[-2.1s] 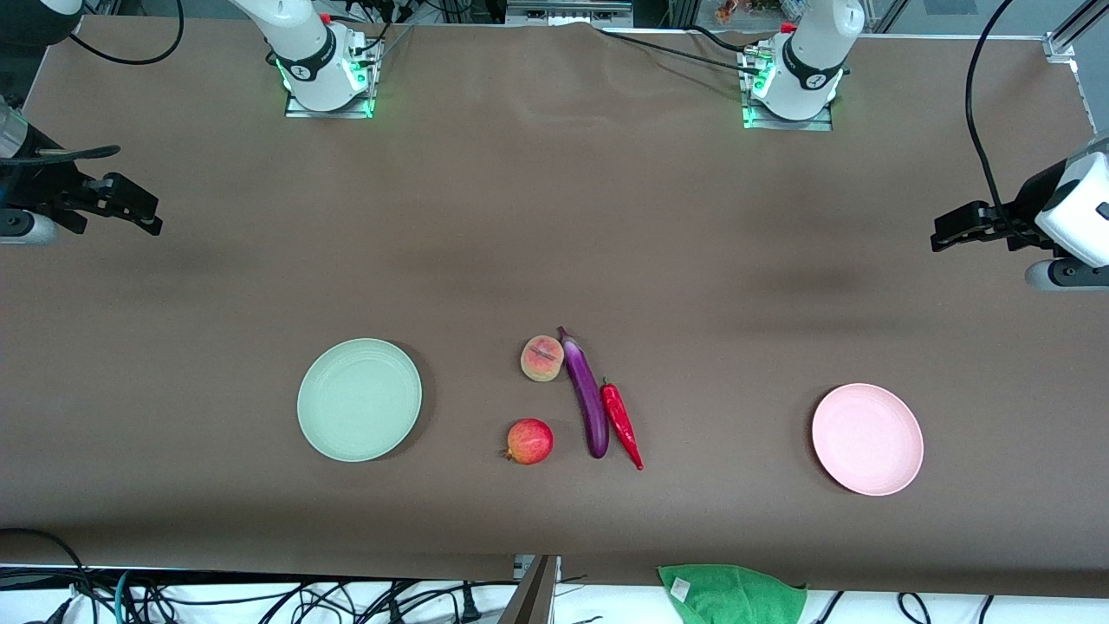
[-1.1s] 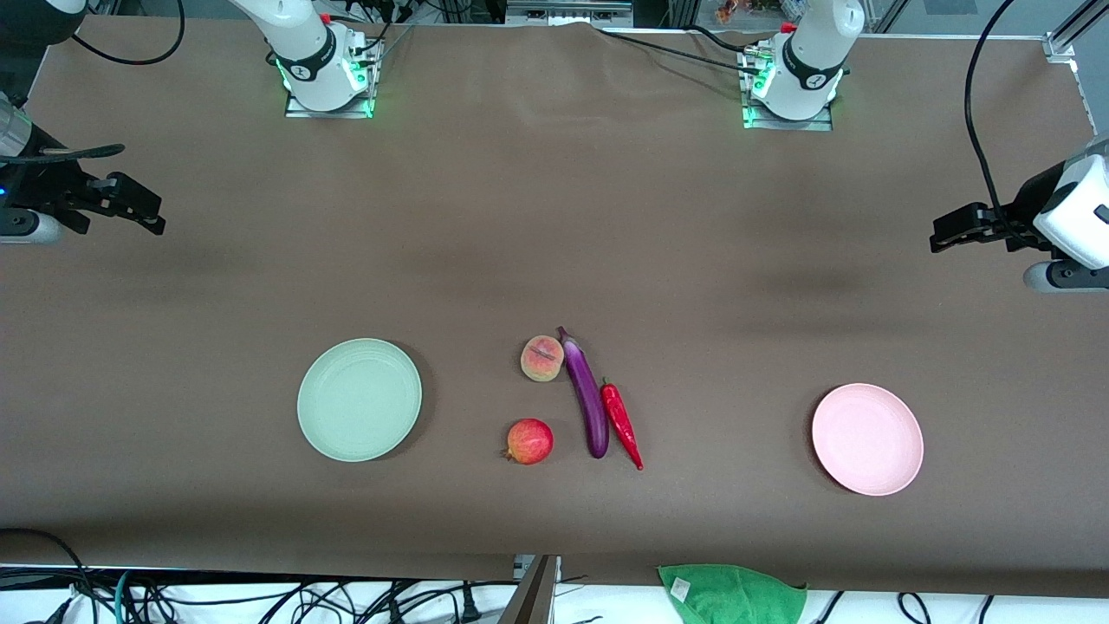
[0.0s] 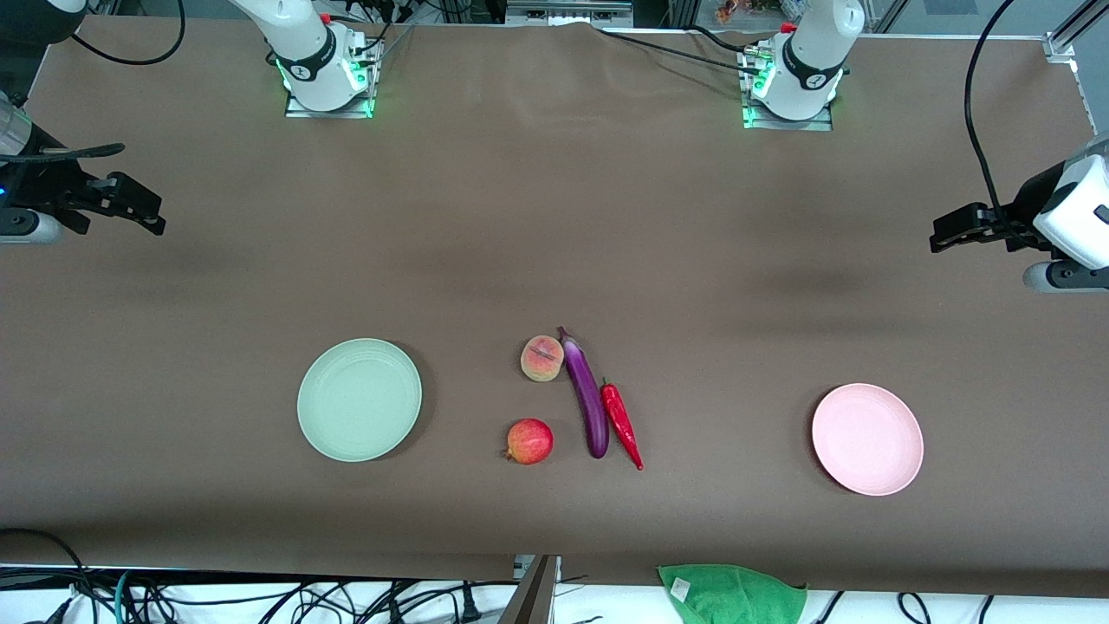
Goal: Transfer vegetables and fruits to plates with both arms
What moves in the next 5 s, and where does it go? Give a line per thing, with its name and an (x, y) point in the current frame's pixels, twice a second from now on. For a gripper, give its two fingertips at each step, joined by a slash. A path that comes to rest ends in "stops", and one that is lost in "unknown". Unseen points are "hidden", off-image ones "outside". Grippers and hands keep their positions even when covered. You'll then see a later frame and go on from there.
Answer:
robot's left gripper: (933, 246)/(1003, 244) (929, 249)/(999, 247) (917, 260)/(985, 257) (863, 278)/(924, 274) (763, 344)/(816, 327) (704, 396)/(749, 374) (663, 414)/(704, 390) (639, 418)/(677, 394) (607, 413)/(647, 392) (612, 419)/(651, 398) (618, 417)/(643, 403)
robot's right gripper: (91, 227)/(159, 229) (91, 228)/(159, 229) (90, 227)/(158, 229) (88, 227)/(156, 229) (81, 227)/(148, 230) (80, 229)/(148, 232) (83, 230)/(149, 233) (90, 231)/(157, 233) (96, 232)/(162, 233) (122, 237)/(188, 235) (306, 324)/(358, 316)

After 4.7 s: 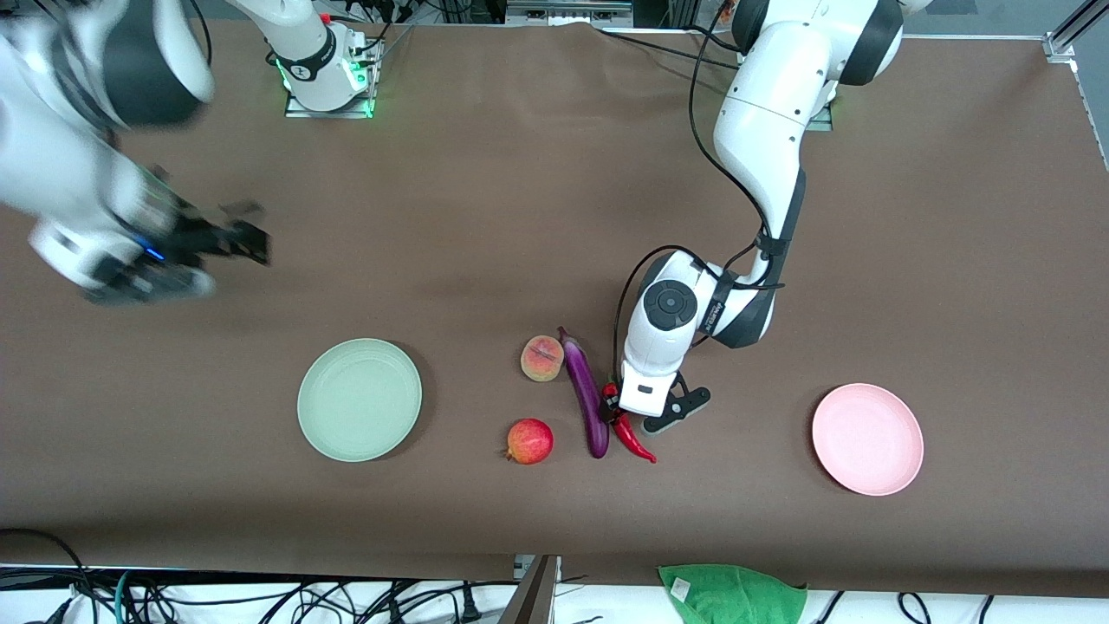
red chili pepper: (626, 428) (633, 425) (664, 427) (735, 437) (806, 448) (833, 449) (842, 447) stops
peach: (542, 359) (542, 359) (540, 360) (533, 364) (525, 368) (462, 382) (375, 399) (319, 411) stops
robot's left gripper: (613, 420)/(650, 399) (618, 416)/(640, 404) (626, 417)/(637, 411) (673, 425)/(686, 420) (781, 438)/(796, 437) (842, 439)/(857, 441) (852, 437)/(877, 441) (804, 437)/(853, 441) (702, 424)/(749, 417) (672, 415)/(719, 408) (632, 415)/(676, 401)
robot's right gripper: (200, 265)/(260, 259) (381, 349)/(430, 350) (489, 367)/(533, 380) (514, 358)/(555, 373) (520, 361)/(553, 373) (399, 379)/(438, 386) (298, 392)/(347, 392) (372, 383)/(418, 394) (476, 403)/(515, 421) (488, 432)/(523, 451) (503, 430)/(537, 448)

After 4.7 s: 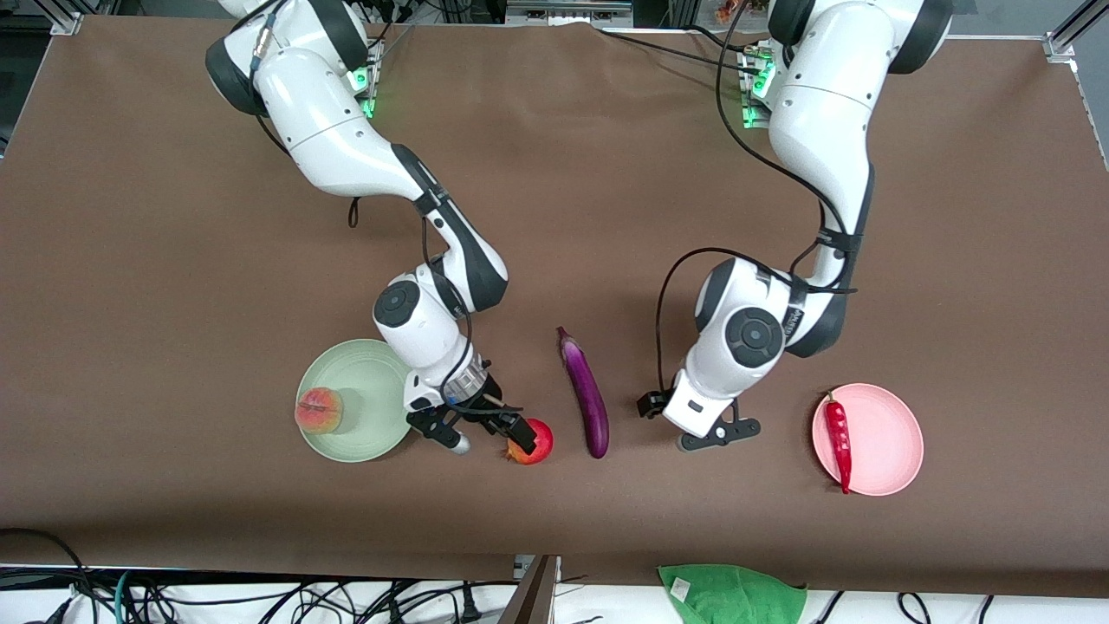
purple eggplant: (587, 395) (587, 395) (587, 395) (588, 395) (591, 388) (589, 389) (585, 396) (580, 402) (580, 402) (591, 405) (671, 425)
robot's left gripper: (650, 413)/(696, 403) (622, 411)/(665, 397) (599, 410)/(639, 392) (584, 406)/(622, 388) (586, 403)/(603, 395) (594, 401)/(603, 397) (586, 410)/(621, 395) (583, 413)/(621, 395) (573, 407)/(611, 389) (570, 402)/(593, 393) (648, 426)/(661, 422)
robot's right gripper: (495, 432)/(529, 451) (511, 431)/(541, 446) (511, 435)/(534, 447) (501, 434)/(512, 440) (510, 430)/(544, 445) (508, 437)/(543, 451) (515, 443)/(542, 453) (517, 448)/(541, 456) (523, 450)/(530, 453) (504, 441)/(543, 446) (508, 440)/(551, 440)

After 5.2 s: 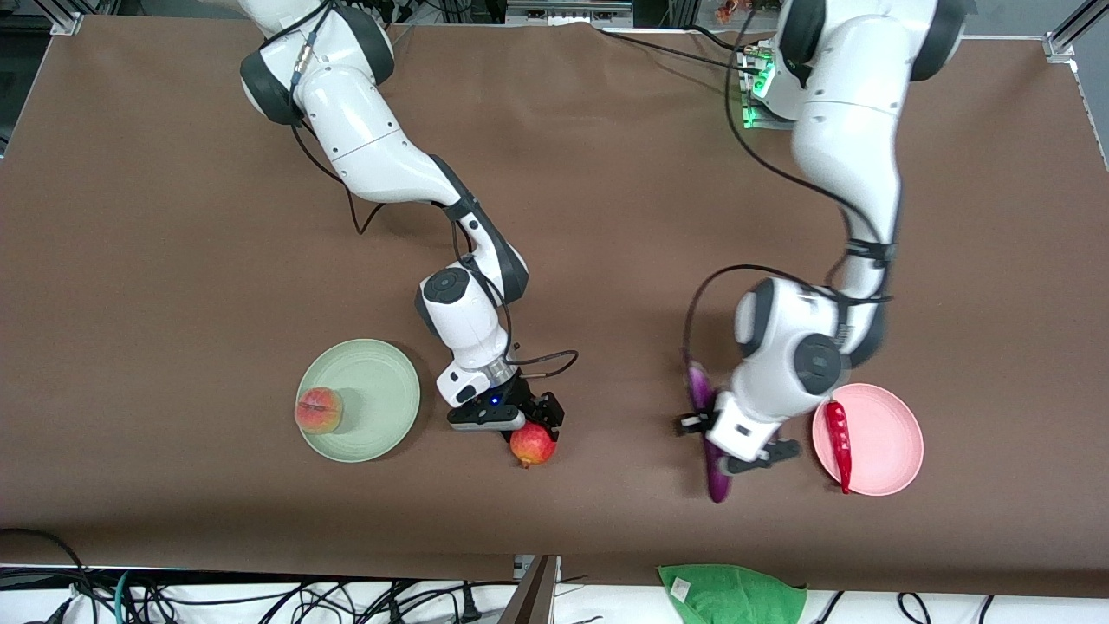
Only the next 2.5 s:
purple eggplant: (709, 435) (806, 433) (878, 432) stops
red pomegranate: (532, 444) (510, 453) (470, 457) (392, 438) (383, 421) (383, 419)
robot's left gripper: (695, 427)/(698, 427) (825, 432)/(828, 432) (858, 426)/(870, 428) (846, 424)/(889, 430) (846, 424)/(891, 432) (874, 393)/(927, 396)
robot's right gripper: (511, 440)/(554, 440) (507, 449)/(545, 448) (454, 452)/(496, 453) (357, 426)/(397, 423) (335, 413)/(381, 410) (249, 362)/(301, 363)

